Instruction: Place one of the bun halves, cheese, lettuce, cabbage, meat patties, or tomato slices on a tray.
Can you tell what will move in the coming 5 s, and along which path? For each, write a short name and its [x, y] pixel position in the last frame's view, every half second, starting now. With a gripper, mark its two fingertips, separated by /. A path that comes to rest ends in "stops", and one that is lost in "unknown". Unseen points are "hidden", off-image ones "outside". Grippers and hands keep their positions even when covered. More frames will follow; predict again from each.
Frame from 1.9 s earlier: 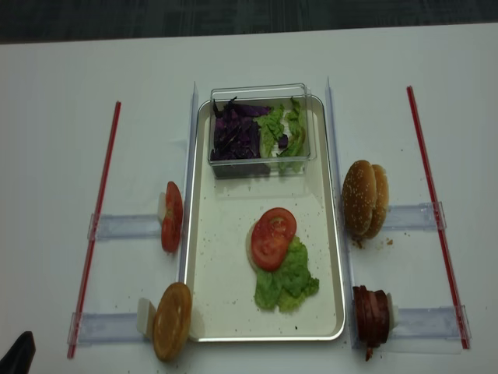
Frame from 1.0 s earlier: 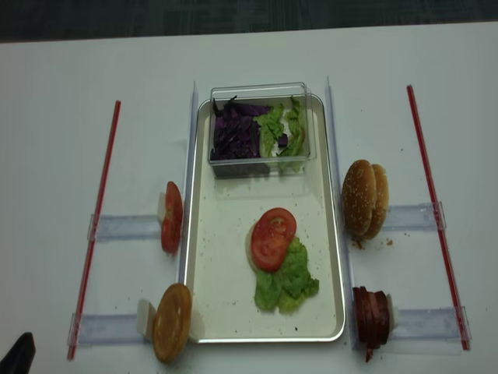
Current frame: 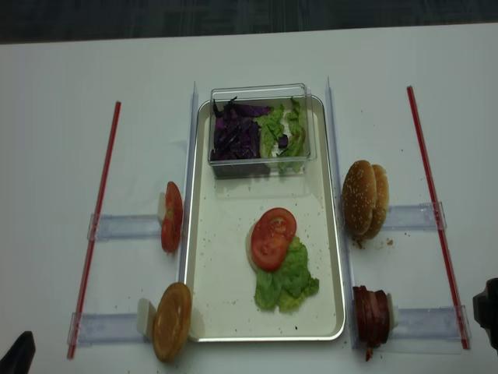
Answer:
robot's right gripper: outside outside outside [495, 308]/outside [485, 306]/outside [485, 280]/outside [455, 278]/outside [422, 289]/[484, 289] [361, 291]/[421, 284] [317, 299]/[377, 289] [308, 305]/[362, 297]

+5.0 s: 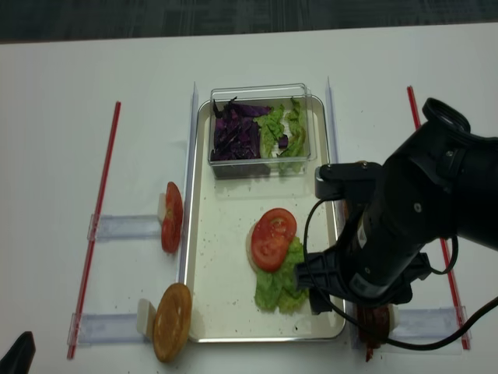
round pink meat slice: [373, 314] [373, 314] [373, 314] [373, 314] [373, 314] [374, 313] [375, 311] [377, 309] [377, 293] [375, 252] [362, 221]
robot's right gripper: [308, 305]/[362, 297] [313, 304]/[359, 298] [319, 312]/[365, 304] [323, 312]/[364, 304] [343, 310]/[359, 306] [350, 309]/[360, 306] [356, 303]/[366, 301] [360, 295]/[371, 293] [360, 278]/[371, 276] [373, 239]/[383, 237] [361, 213]/[371, 211]

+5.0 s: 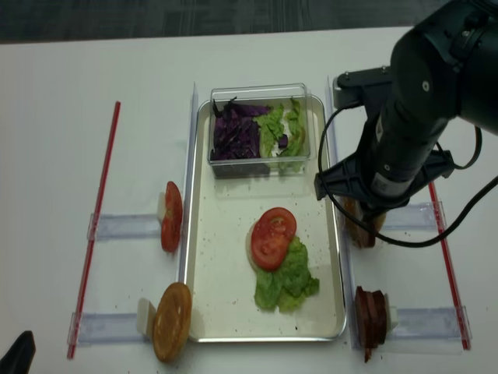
round pink meat slice: [366, 222] [316, 212] [283, 213] [264, 224] [266, 215] [267, 220] [266, 229] [271, 235] [275, 237] stops
robot's right gripper: [362, 214]/[372, 212] [299, 204]/[309, 203] [242, 194]/[250, 194] [227, 214]/[235, 214] [246, 206]/[254, 207] [243, 215]/[251, 216] [243, 223]/[250, 224] [242, 228]/[262, 230] [239, 233]/[276, 235] [238, 225]/[276, 227] [233, 194]/[272, 197]

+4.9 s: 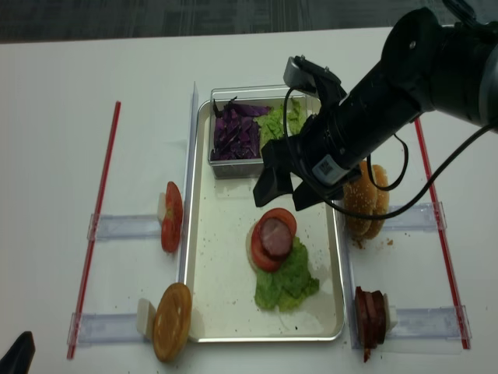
robot's right gripper: [233, 198]/[273, 201] [237, 178]/[279, 180] [306, 187]/[351, 178] [367, 187]/[414, 174] [466, 164]/outside [480, 194]/outside [496, 289]/outside outside outside outside outside

